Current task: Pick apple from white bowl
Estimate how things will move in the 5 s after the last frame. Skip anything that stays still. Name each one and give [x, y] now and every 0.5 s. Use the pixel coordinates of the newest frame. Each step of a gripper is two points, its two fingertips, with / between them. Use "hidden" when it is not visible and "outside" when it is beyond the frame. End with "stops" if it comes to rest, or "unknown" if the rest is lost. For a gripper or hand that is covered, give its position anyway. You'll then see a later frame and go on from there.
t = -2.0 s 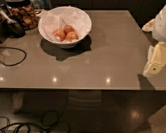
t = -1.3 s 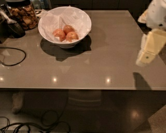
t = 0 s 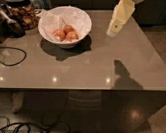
robot gripper: [111, 35]/[117, 6] [101, 35]/[108, 10] [96, 36]/[104, 12] [88, 33]/[95, 11] [81, 32]/[89, 10] [77, 31]/[84, 11] [73, 31]/[80, 11] [69, 30]/[76, 11] [69, 30]/[75, 12] [70, 32]/[76, 16] [70, 34]/[77, 19]

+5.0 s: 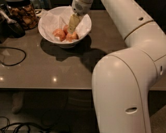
robot gripper: [70, 34]/[77, 19] [70, 35]/[77, 20] [69, 37]/[76, 22] [69, 38]/[75, 24] [69, 39]/[75, 25] [69, 40]/[75, 27] [70, 42]/[77, 29] [72, 42]/[78, 31] [72, 42]/[78, 32] [73, 42]/[77, 33] [72, 42]/[76, 33]

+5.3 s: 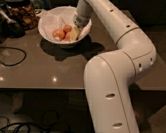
robot gripper: [72, 42]/[76, 34] [72, 40]/[76, 33] [72, 38]/[76, 32] [72, 38]/[76, 31] [72, 36]/[75, 31] [73, 35]/[74, 32] [73, 34]/[74, 32] [69, 37]/[76, 28] [65, 38]/[77, 25] [62, 37]/[77, 24] [59, 36]/[77, 23]

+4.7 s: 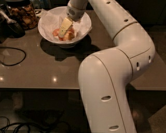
robot gripper: [61, 37]/[78, 24] [57, 36]/[75, 24] [53, 35]/[72, 25] [52, 34]/[72, 25] [54, 34]/[75, 24] [58, 33]/[80, 23] [59, 33]/[81, 23] [60, 34]/[80, 25] [60, 35]/[79, 26] [61, 37]/[78, 29] [62, 40]/[76, 33]

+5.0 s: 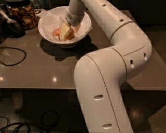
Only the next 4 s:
red-yellow apple: [69, 37] [69, 37] [69, 37] [69, 37] [68, 36] [66, 31] [64, 26] [59, 21] [55, 18]
robot gripper: [62, 40]/[76, 33] [62, 41]/[76, 34] [64, 41]/[74, 35] [64, 41]/[74, 35] [63, 40]/[73, 35] [60, 34]/[71, 29] [58, 28]/[68, 23] [53, 23]/[64, 17] [49, 20]/[60, 13]

